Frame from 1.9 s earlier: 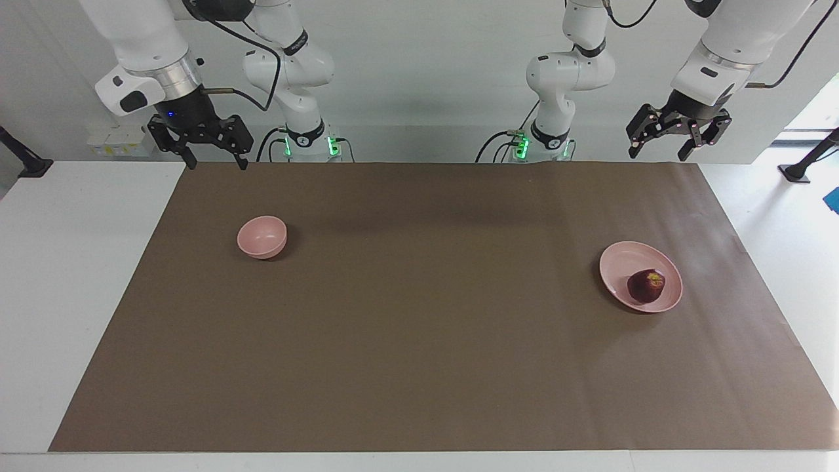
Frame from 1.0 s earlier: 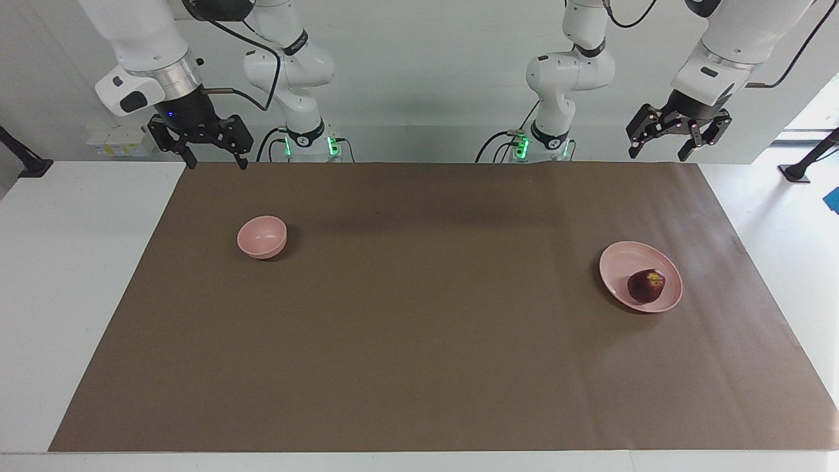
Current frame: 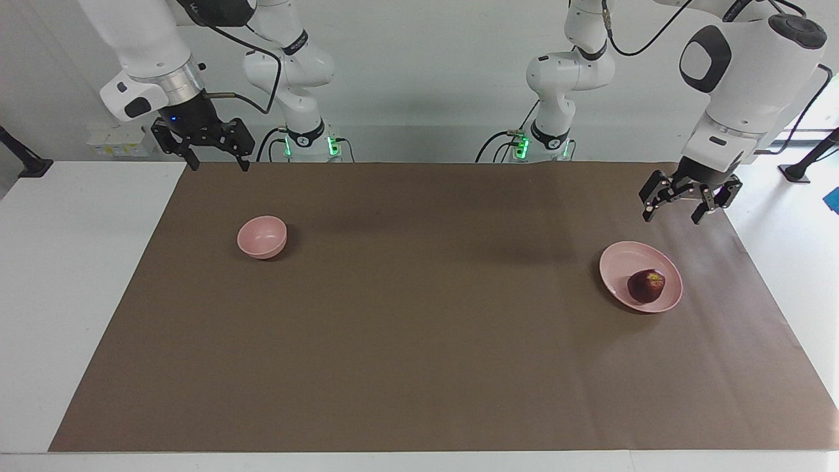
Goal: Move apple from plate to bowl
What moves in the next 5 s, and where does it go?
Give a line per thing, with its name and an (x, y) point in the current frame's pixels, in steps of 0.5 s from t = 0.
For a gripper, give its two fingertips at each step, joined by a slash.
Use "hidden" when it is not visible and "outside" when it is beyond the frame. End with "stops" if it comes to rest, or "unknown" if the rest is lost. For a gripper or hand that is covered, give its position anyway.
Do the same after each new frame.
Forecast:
dark red apple: (646, 286) (646, 286) (646, 286) (646, 286) (646, 288) (658, 291) (645, 256) (611, 208) (565, 182) (526, 182) (505, 176)
robot's left gripper: (649, 220)/(694, 221) (652, 269)/(691, 268) (635, 288)/(670, 286) (631, 287)/(665, 285) (635, 290)/(660, 288) (648, 293)/(674, 291) (642, 255)/(664, 257) (603, 196)/(622, 206) (551, 172)/(569, 187) (518, 175)/(536, 191) (491, 171)/(510, 187)
robot's right gripper: (198, 167)/(245, 168) (224, 180)/(267, 181) (252, 179)/(291, 179) (288, 176)/(323, 179) (319, 176)/(349, 186) (358, 189)/(385, 204) (401, 198)/(421, 220) (437, 199)/(446, 228) (460, 190)/(469, 218) (477, 181)/(486, 210) (493, 171)/(503, 200)

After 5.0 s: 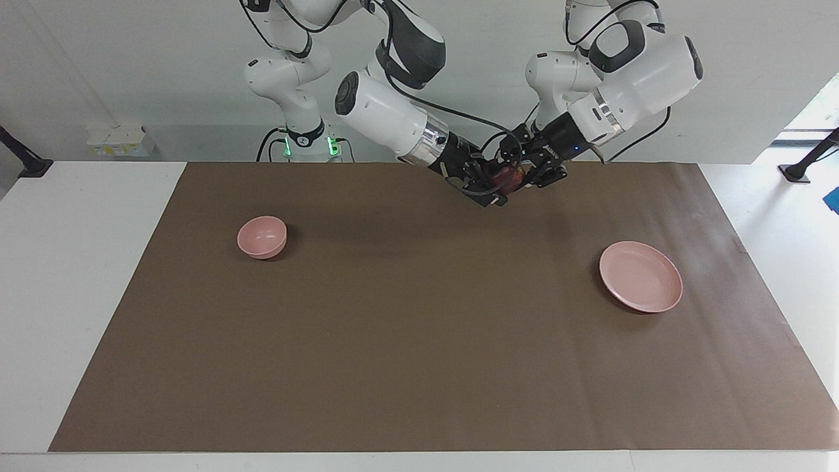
dark red apple: (505, 176) (504, 173) (493, 180) (455, 201) (391, 209) (326, 216) (264, 209) (238, 203) (253, 218) (260, 231) (264, 238)
robot's left gripper: (491, 171)/(511, 188) (489, 169)/(508, 186) (497, 163)/(530, 179) (561, 164)/(604, 169) (613, 169)/(659, 167) (635, 171)/(682, 171) (631, 168)/(677, 168) stops
robot's right gripper: (493, 171)/(503, 200) (497, 171)/(506, 195) (496, 176)/(504, 198) (451, 202)/(458, 225) (399, 210)/(417, 227) (319, 219)/(347, 228) (247, 214)/(282, 216) (225, 207)/(258, 207) (242, 227)/(272, 227) (252, 236)/(279, 236) (249, 240)/(280, 240)

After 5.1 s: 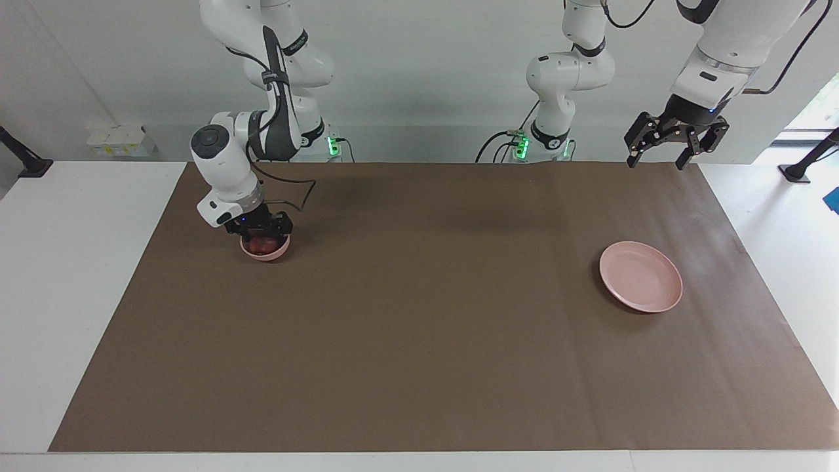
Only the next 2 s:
robot's right gripper: (249, 240)/(283, 240) (229, 227)/(268, 227) (193, 187)/(237, 190) (186, 168)/(232, 172) (190, 171)/(237, 173)

